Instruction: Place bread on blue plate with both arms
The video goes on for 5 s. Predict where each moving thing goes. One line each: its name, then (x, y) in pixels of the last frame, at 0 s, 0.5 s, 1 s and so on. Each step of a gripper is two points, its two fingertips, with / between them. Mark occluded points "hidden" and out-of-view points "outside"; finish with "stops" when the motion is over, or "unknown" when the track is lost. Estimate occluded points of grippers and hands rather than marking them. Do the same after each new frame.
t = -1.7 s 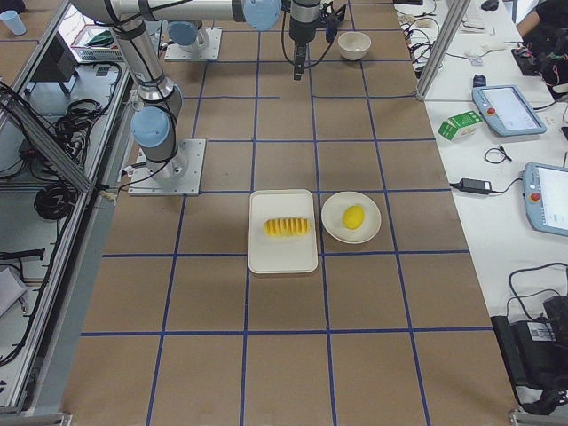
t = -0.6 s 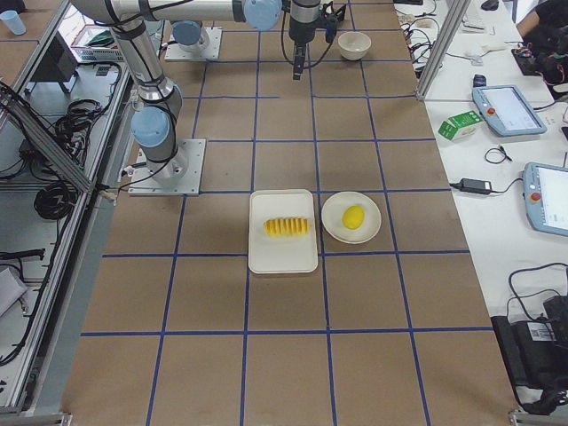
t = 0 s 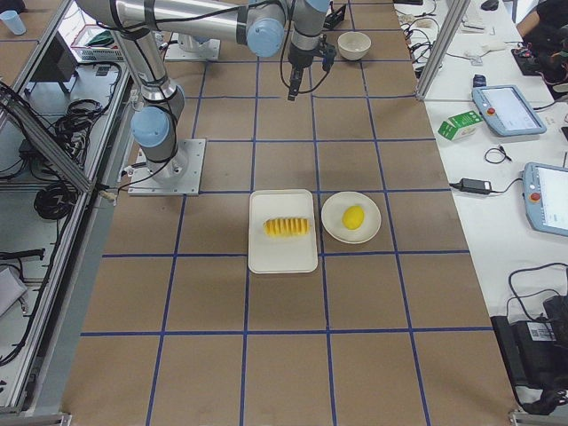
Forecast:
ridged yellow bread: (287, 226) (287, 226) (287, 226) (287, 226) (287, 226) (287, 226) (287, 226) (287, 226) (287, 226) (287, 223) (291, 192)
robot's right gripper: (295, 85)/(291, 104) (296, 115)/(291, 133) (295, 146)/(293, 166) (293, 176)/(291, 198) (294, 192)/(292, 216) (294, 205)/(292, 228) (291, 209)/(289, 232) (288, 213)/(286, 236) (288, 218)/(285, 236) (287, 221)/(287, 225) (290, 197)/(290, 201)

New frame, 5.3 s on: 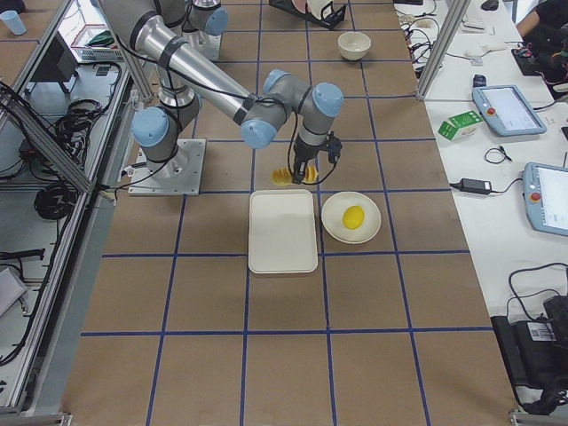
ridged yellow bread: (294, 175) (295, 157) (295, 139) (295, 121) (295, 109) (295, 106) (298, 97) (303, 86) (305, 79) (304, 78) (300, 80)
blue plate: hidden hidden hidden hidden (306, 65) (299, 77) (297, 85) (297, 92) stops
robot's left gripper: outside outside outside (309, 30)/(309, 30) (300, 51)/(300, 51) (293, 64)/(293, 64) (296, 71)/(296, 71) (296, 76)/(296, 76) (303, 60)/(307, 64) (306, 21)/(309, 29) outside
robot's right gripper: (294, 178)/(293, 181) (295, 158)/(295, 160) (296, 140)/(296, 142) (295, 120)/(296, 122) (295, 109)/(295, 112) (296, 106)/(296, 108) (301, 99)/(301, 101) (305, 86)/(305, 88) (305, 79)/(305, 81) (307, 79)/(307, 81) (302, 80)/(302, 82)

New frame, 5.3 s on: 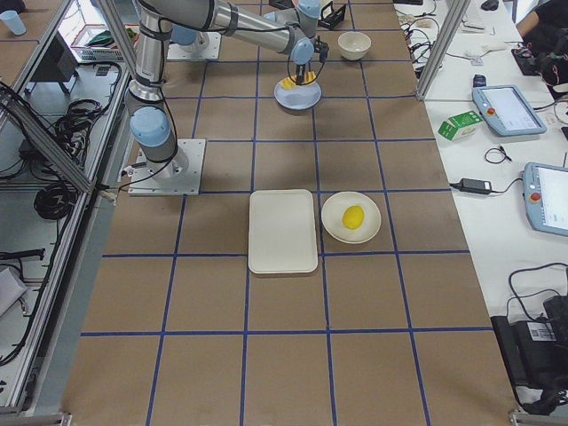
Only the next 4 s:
ridged yellow bread: (298, 81) (297, 86) (296, 92) stops
robot's right gripper: (299, 82)/(299, 83) (297, 86)/(297, 88) (298, 81)/(297, 91) (304, 69)/(303, 84) (312, 67)/(312, 83) (313, 73)/(309, 91) (301, 66)/(296, 84) (296, 68)/(291, 85) (296, 60)/(290, 78)

